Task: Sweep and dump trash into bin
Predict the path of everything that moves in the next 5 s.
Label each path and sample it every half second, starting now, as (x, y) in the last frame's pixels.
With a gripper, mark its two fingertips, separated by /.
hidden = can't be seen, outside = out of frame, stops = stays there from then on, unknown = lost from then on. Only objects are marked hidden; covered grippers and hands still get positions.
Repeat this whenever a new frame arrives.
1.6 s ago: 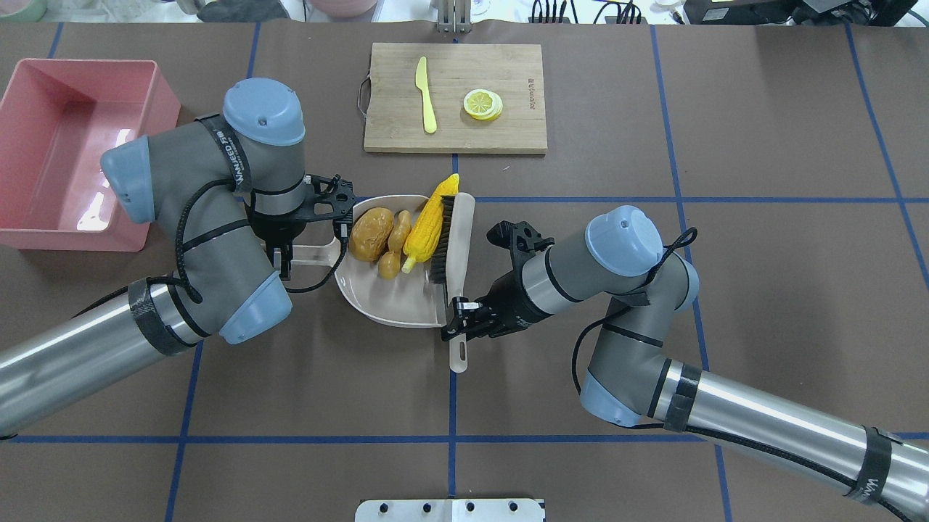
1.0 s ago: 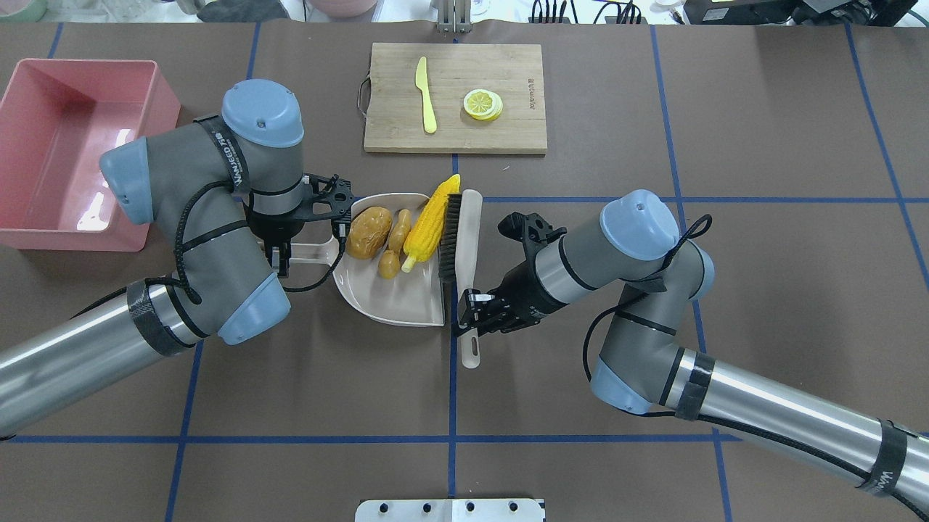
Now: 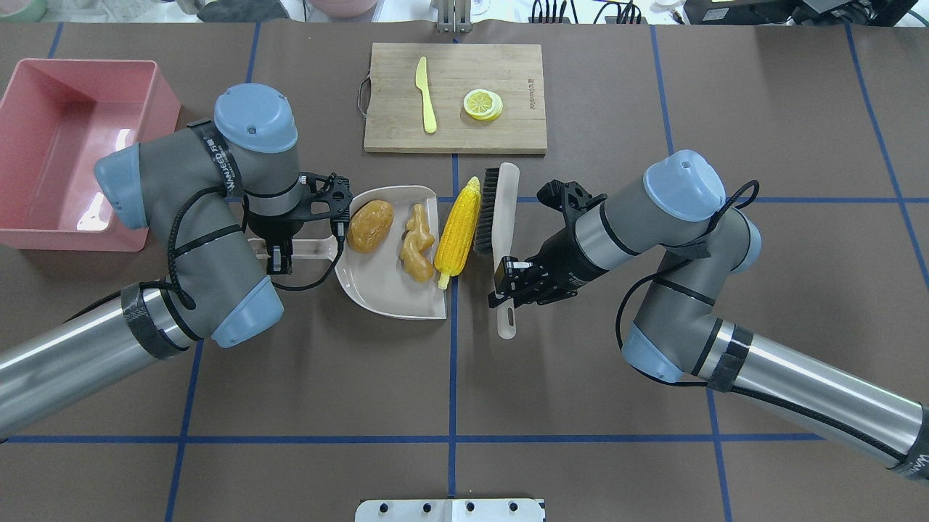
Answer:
white dustpan: (374, 252) (374, 252) (374, 252) (374, 252) (373, 252) (373, 253) (373, 254) (373, 251) (373, 243) (376, 237) (380, 227)
white brush with black bristles: (502, 239) (508, 237) (513, 235) (524, 235) (512, 235) (485, 252) (470, 265) (454, 268) (438, 277) (430, 275) (432, 264)
yellow corn cob: (457, 232) (457, 232) (457, 232) (457, 232) (457, 232) (450, 230) (446, 231) (429, 231) (415, 236) (412, 229) (413, 217)
brown potato: (370, 226) (370, 226) (370, 226) (370, 226) (370, 226) (369, 227) (369, 228) (369, 225) (372, 218) (375, 212) (379, 203)
tan ginger root: (415, 244) (415, 244) (415, 244) (415, 244) (415, 245) (412, 245) (408, 245) (393, 245) (380, 248) (379, 247) (381, 239)
robot's left gripper: (286, 256)/(285, 272) (286, 257)/(285, 273) (286, 257)/(285, 273) (285, 258)/(285, 274) (285, 258)/(284, 274) (283, 259)/(283, 275) (283, 259)/(283, 275) (283, 258)/(283, 274) (290, 252)/(290, 268) (296, 248)/(296, 264) (300, 241)/(300, 257)
robot's right gripper: (488, 304)/(501, 307) (489, 306)/(502, 309) (495, 300)/(507, 304) (503, 292)/(516, 298) (488, 290)/(501, 297) (456, 304)/(470, 312) (443, 319)/(456, 326) (428, 325)/(442, 331) (412, 337)/(426, 341) (397, 336)/(412, 340) (401, 329)/(416, 333)

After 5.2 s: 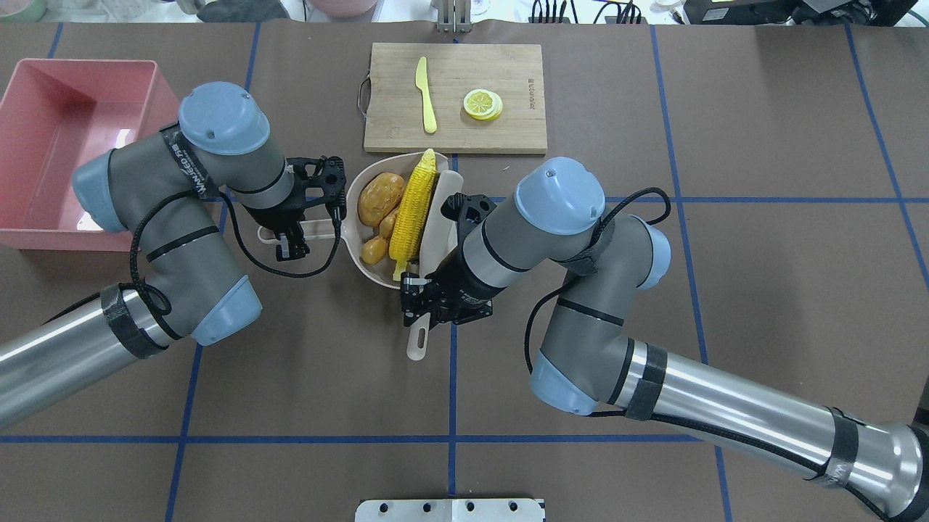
white dustpan: (382, 223) (387, 210) (395, 187) (373, 153) (299, 118) (202, 94) (105, 71) (23, 70) hidden hidden hidden
white brush with black bristles: (434, 258) (454, 232) (496, 195) (588, 147) (659, 123) (700, 119) (741, 115) (770, 114) (781, 115) (804, 136) (843, 176)
yellow corn cob: (414, 212) (426, 206) (432, 183) (406, 148) (334, 109) (235, 83) (136, 58) (39, 59) hidden hidden hidden
brown potato: (380, 199) (386, 188) (388, 166) (361, 135) (287, 101) (185, 74) (84, 47) hidden hidden hidden hidden
tan ginger root: (382, 235) (392, 226) (397, 202) (374, 174) (302, 142) (204, 120) (105, 97) hidden hidden hidden hidden
robot's left gripper: (303, 237)/(303, 253) (308, 228)/(309, 245) (315, 211)/(317, 228) (298, 193)/(301, 209) (225, 168)/(228, 184) (132, 115)/(136, 131) (30, 106)/(34, 123) outside outside outside outside
robot's right gripper: (405, 323)/(421, 326) (428, 299)/(444, 303) (472, 265)/(488, 271) (571, 217)/(586, 223) (643, 190)/(657, 199) (715, 213)/(728, 224) (738, 197)/(750, 206) (755, 195)/(766, 198) (776, 199)/(786, 197) (814, 212)/(826, 208) (888, 258)/(904, 255)

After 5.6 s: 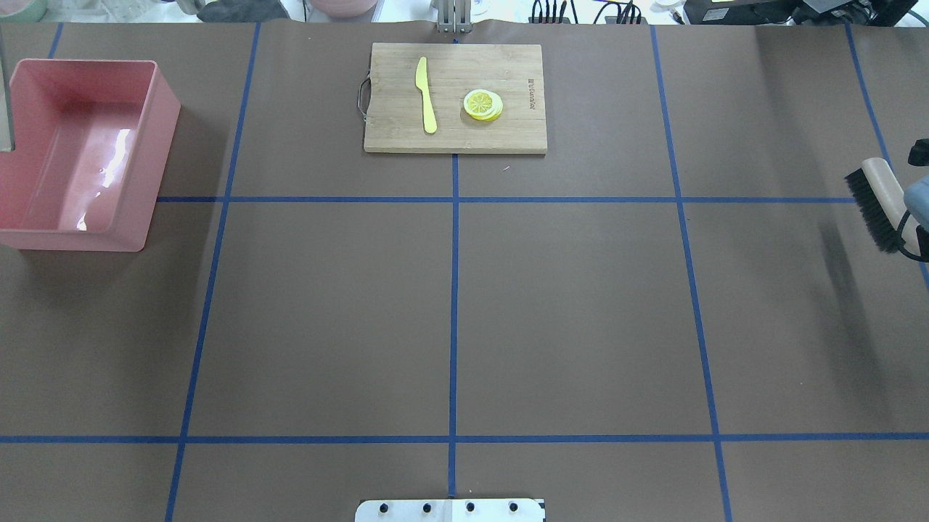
white dustpan: (0, 90) (0, 93) (0, 108) (0, 121) (4, 130) (9, 138) hidden hidden hidden hidden hidden
white brush with black bristles: (897, 229) (911, 251) (904, 247) (889, 238) (877, 244) (866, 243) (861, 247) stops
yellow corn cob: hidden hidden hidden (17, 116) (66, 159) (107, 199) stops
brown potato: hidden hidden hidden hidden (49, 98) (115, 114) (104, 112) (93, 110) stops
tan ginger root: hidden hidden hidden hidden (46, 131) (112, 148) stops
robot's right gripper: outside outside outside (915, 300)/outside (906, 305)/(923, 303) (886, 299)/(905, 297) (866, 288)/(918, 283) (864, 251)/(920, 242) (899, 186)/outside outside outside

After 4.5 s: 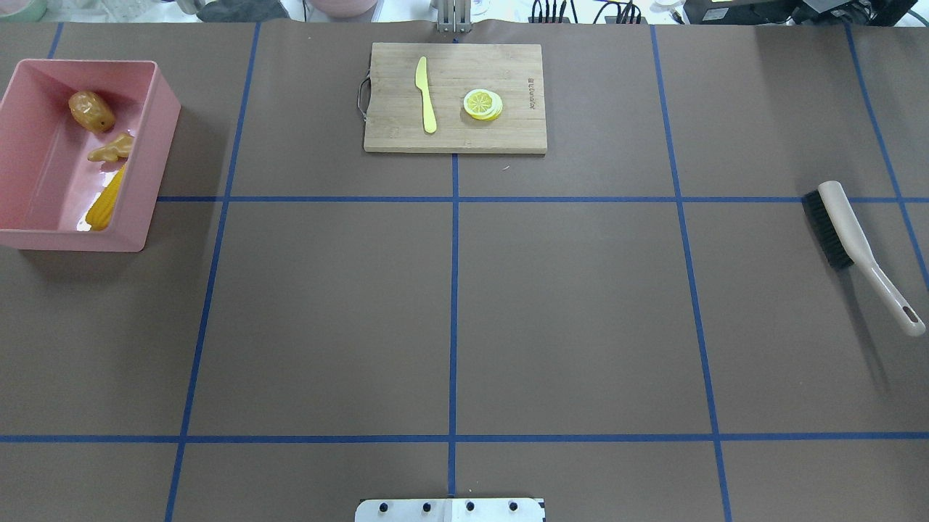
white dustpan: hidden hidden hidden (9, 16) (45, 53) (92, 112) (165, 180) (238, 255) (269, 308) (281, 308) (289, 295)
robot's left gripper: outside outside outside outside outside outside (65, 263)/(73, 279) (133, 307)/(136, 326) (168, 331)/(167, 352) (204, 324)/(200, 343) (225, 312)/(221, 330)

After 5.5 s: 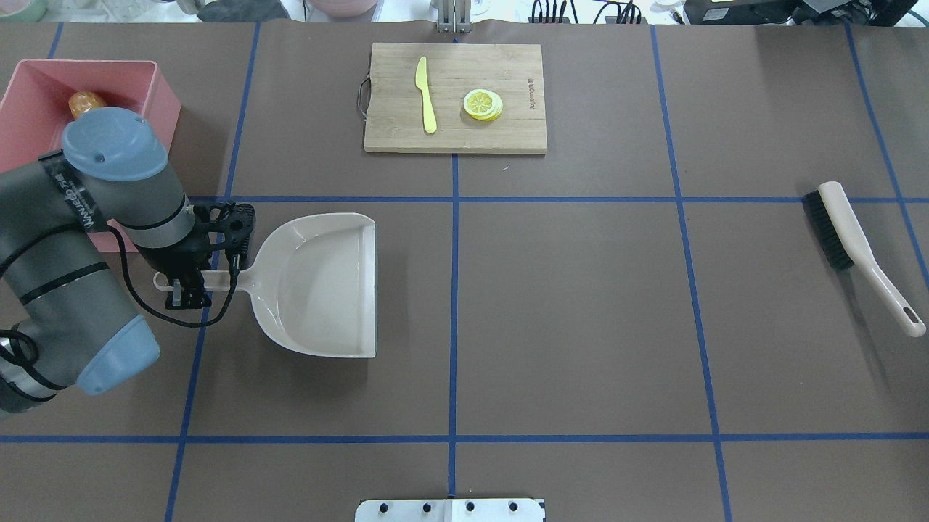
robot's left gripper: (210, 290)/(206, 307) (205, 282)/(202, 299) (206, 266)/(202, 292) (196, 236)/(189, 286) (148, 195)/(147, 247) outside/(14, 160) outside outside outside outside outside

